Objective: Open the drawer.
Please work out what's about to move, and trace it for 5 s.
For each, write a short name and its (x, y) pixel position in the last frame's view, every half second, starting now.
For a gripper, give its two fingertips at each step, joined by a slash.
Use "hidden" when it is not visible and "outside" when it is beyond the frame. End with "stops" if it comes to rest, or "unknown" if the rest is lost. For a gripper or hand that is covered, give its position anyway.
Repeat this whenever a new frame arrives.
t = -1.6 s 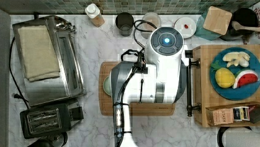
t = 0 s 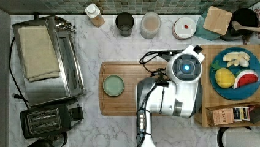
wooden drawer with black handle: (220, 86) (220, 86) (220, 86) (220, 86) (220, 86) (220, 86) (219, 86) (207, 86) (196, 86) (185, 86) (180, 86)
gripper: (186, 72)/(165, 72) (194, 82)/(175, 82) (200, 94)/(181, 94) (201, 94)/(182, 94) (198, 88)/(180, 88) (193, 88)/(176, 88) (191, 89)/(175, 88) (183, 89)/(166, 87) (162, 87)/(146, 86) (154, 87)/(138, 87) (150, 89)/(134, 87)

